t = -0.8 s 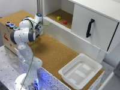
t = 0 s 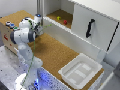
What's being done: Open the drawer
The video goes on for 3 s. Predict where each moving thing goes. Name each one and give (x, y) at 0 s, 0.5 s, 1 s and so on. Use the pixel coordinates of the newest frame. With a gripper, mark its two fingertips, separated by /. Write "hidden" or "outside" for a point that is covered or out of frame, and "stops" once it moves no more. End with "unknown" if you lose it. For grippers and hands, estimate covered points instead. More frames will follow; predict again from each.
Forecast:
wooden drawer with black handle: (25, 33) (25, 34) (26, 34) (29, 36) (32, 38) (34, 40) (35, 40)
gripper: (37, 34)/(34, 31) (36, 33)/(35, 32) (38, 35)/(37, 33) (42, 37)/(41, 36) (45, 40)/(44, 38) (48, 42)/(47, 40) (50, 44)/(47, 40)

